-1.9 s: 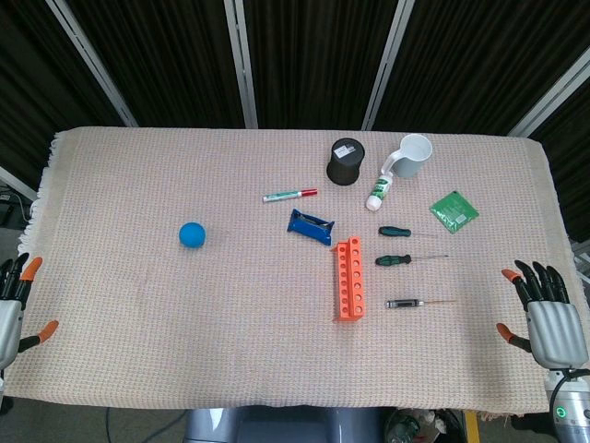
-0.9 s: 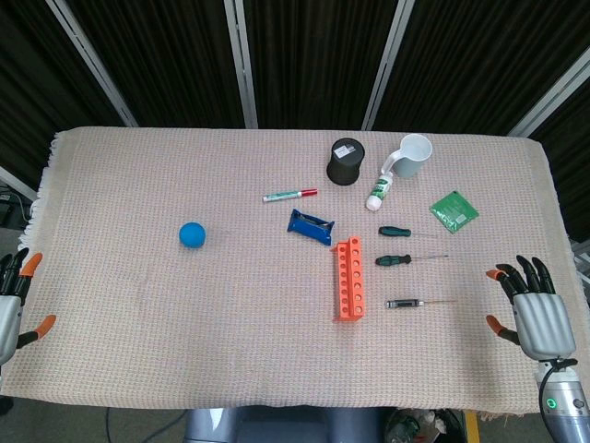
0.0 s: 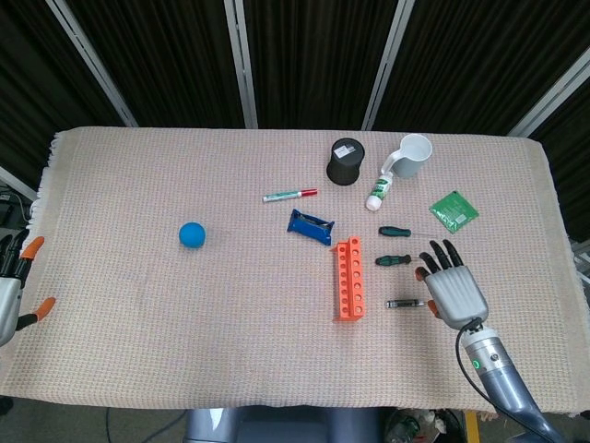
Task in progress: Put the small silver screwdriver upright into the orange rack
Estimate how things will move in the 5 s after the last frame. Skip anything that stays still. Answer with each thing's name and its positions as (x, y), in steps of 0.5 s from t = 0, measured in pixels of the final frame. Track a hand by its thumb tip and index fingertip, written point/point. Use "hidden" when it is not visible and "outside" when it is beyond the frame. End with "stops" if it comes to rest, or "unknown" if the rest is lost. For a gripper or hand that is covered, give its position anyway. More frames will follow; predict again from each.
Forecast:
small silver screwdriver: (411, 303) (411, 303) (411, 303) (411, 303) (411, 303) (411, 300) (408, 293) (393, 289) (385, 281) (380, 277) (374, 278)
left robot hand: (53, 299)/(42, 238) (57, 295)/(47, 234) (56, 296)/(46, 235) (57, 295)/(47, 234) (54, 296)/(43, 234) (52, 295)/(40, 235) (54, 295)/(43, 235) (64, 301)/(57, 241) (66, 305)/(60, 246) stops
right robot hand: (430, 303)/(419, 279) (409, 312)/(399, 293) (400, 310)/(393, 296) (395, 309)/(389, 297) (394, 309)/(387, 298) (393, 308)/(387, 297) (392, 303)/(388, 293) (388, 294)/(386, 282) (388, 282)/(388, 269) (384, 278)/(384, 265) (377, 279)/(377, 265)

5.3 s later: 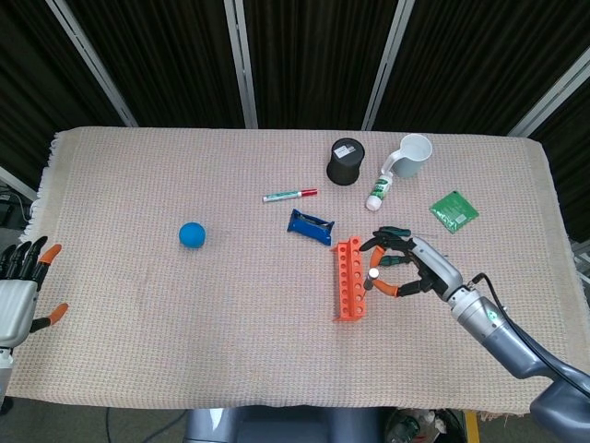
small silver screwdriver: (370, 281) (368, 281) (364, 284) (361, 288) (358, 291) (357, 293) (356, 292) (355, 292) (358, 289) (351, 288) (351, 291)
right robot hand: (372, 281)/(372, 267) (370, 281)/(369, 268) (366, 285)/(365, 272) (362, 290)/(361, 277) (359, 295)/(359, 282) (357, 296)/(357, 284) (354, 296)/(354, 284) (352, 297)/(352, 285) (359, 294)/(357, 279) (368, 294)/(358, 265) (386, 281)/(378, 242)

